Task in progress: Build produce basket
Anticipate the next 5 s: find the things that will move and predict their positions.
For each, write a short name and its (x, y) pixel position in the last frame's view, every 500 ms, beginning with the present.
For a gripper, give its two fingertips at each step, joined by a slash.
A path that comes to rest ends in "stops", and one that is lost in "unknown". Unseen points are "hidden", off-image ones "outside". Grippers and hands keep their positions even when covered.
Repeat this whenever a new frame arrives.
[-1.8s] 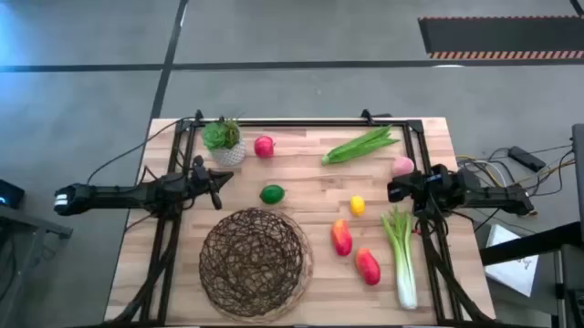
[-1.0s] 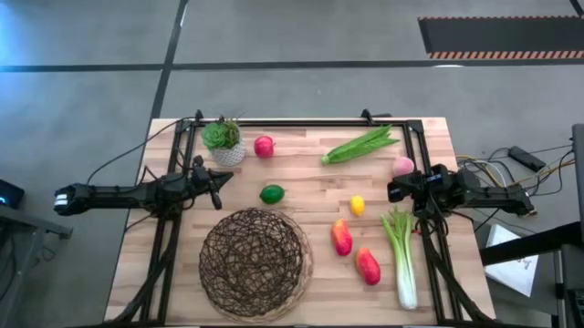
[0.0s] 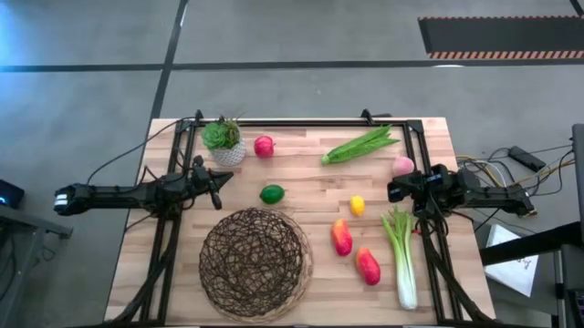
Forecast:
white and green celery: (402, 259) (402, 259) (402, 259) (402, 259) (402, 259) (402, 259) (402, 259) (402, 259) (403, 257) (375, 248) (280, 255)
robot's right gripper: (384, 182)/(384, 182) (378, 187)/(378, 187) (375, 193)/(375, 193) (358, 186)/(358, 186) (359, 198)/(363, 194) (369, 236)/(378, 229) (396, 262)/(407, 256) (399, 262)/(409, 257) (403, 258)/(404, 258) (378, 245)/(379, 244) (278, 264)/(278, 262)

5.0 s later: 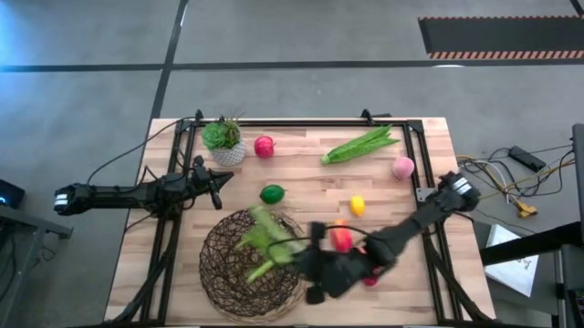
white and green celery: (283, 254) (240, 261) (246, 257) (251, 258) (255, 259) stops
dark wicker basket: (253, 262) (253, 262) (256, 261) (262, 260) (268, 259) stops
robot's right gripper: (286, 260)/(286, 259) (242, 262)/(242, 261) (248, 254)/(248, 253) (259, 255)/(258, 246) (260, 268)/(256, 256) (309, 215)/(310, 205) (346, 155)/(350, 153) (316, 148)/(321, 145) (338, 181)/(340, 178) (327, 157)/(330, 154) (319, 157)/(320, 156)

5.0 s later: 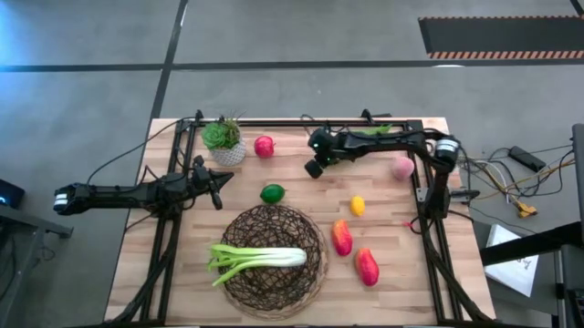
green leafy vegetable: (357, 147) (361, 149) (364, 152) (363, 153) (353, 152) (344, 152) (336, 153) (328, 153) (314, 162) (279, 200) (245, 238)
robot's right gripper: (319, 157)/(320, 156) (357, 177)/(357, 177) (362, 161)/(366, 160) (357, 150)/(373, 152) (348, 153)/(365, 154) (338, 164)/(348, 157) (336, 162)/(349, 157) (336, 159)/(341, 156) (319, 175)/(321, 171) (288, 232)/(287, 228) (260, 244)/(259, 240)

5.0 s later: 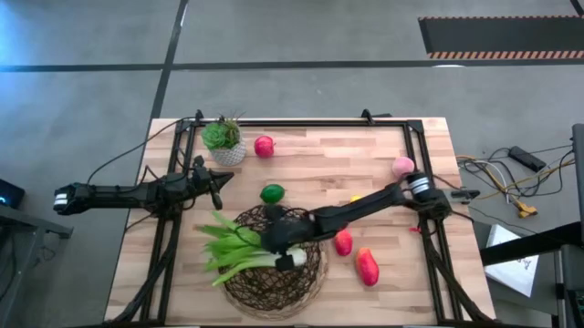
robot's right gripper: (260, 244)/(259, 240) (266, 242)/(265, 237) (268, 248)/(265, 232) (266, 248)/(265, 232) (260, 244)/(260, 226) (261, 250)/(260, 229) (282, 261)/(280, 238) (338, 272)/(343, 250) (345, 243)/(359, 228) (337, 239)/(351, 224) (340, 245)/(350, 230)

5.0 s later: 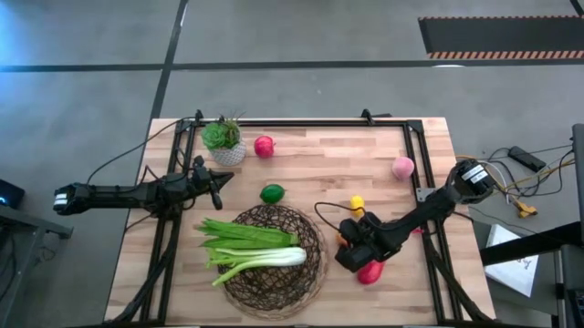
red-orange mango: (349, 244) (350, 245) (338, 240) (301, 257) (266, 285) (264, 282) stops
red mango: (371, 269) (372, 269) (372, 270) (372, 270) (372, 270) (372, 270) (372, 270) (371, 270) (371, 270) (365, 271) (355, 272)
robot's right gripper: (340, 245)/(350, 230) (343, 250)/(353, 236) (338, 244)/(345, 232) (290, 269)/(291, 250) (258, 292)/(256, 273) (258, 291)/(255, 269) (268, 294)/(265, 270) (345, 283)/(347, 261) (376, 287)/(375, 265) (378, 281)/(375, 261) (363, 282)/(359, 262)

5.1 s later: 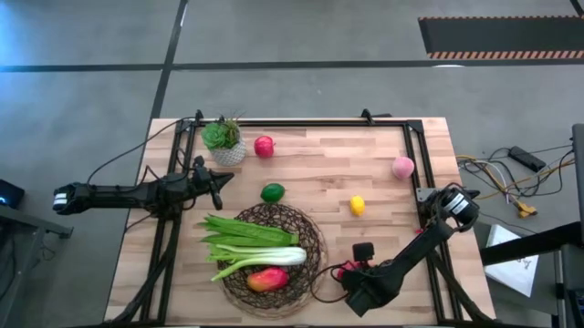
red mango: (354, 272) (341, 275) (291, 278) (288, 271) (291, 268) (292, 272) (294, 275) (298, 270) (301, 266) stops
robot's right gripper: (361, 283)/(358, 263) (346, 282)/(346, 265) (294, 284)/(291, 266) (294, 279)/(289, 261) (298, 274)/(293, 253) (299, 272)/(293, 251) (288, 284)/(283, 266) (288, 270)/(287, 266) (313, 242)/(313, 238) (361, 208)/(363, 206) (346, 206)/(357, 196)

